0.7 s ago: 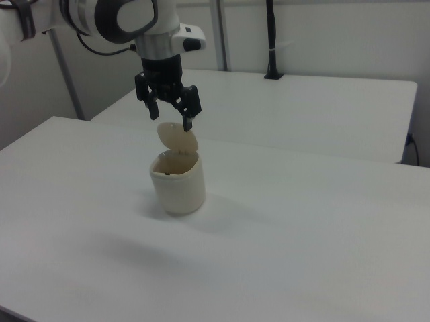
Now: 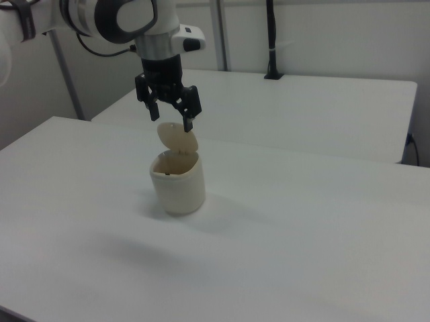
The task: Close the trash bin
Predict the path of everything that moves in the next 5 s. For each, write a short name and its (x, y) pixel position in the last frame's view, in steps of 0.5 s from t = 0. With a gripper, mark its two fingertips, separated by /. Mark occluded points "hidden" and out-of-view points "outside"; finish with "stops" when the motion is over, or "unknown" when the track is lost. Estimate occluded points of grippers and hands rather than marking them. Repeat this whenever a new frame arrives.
cream trash bin lid: (177, 138) (177, 138) (177, 138) (177, 138) (177, 142) (176, 151) (176, 160) stops
gripper: (189, 130)/(158, 120) (182, 133)/(168, 130) (190, 105)/(189, 105) (176, 117)/(176, 117) (180, 127)/(179, 127) (170, 150)/(170, 150) (172, 167)/(172, 167) (174, 165)/(174, 165) (174, 165)/(174, 165) (174, 167)/(174, 167) (173, 163)/(173, 162)

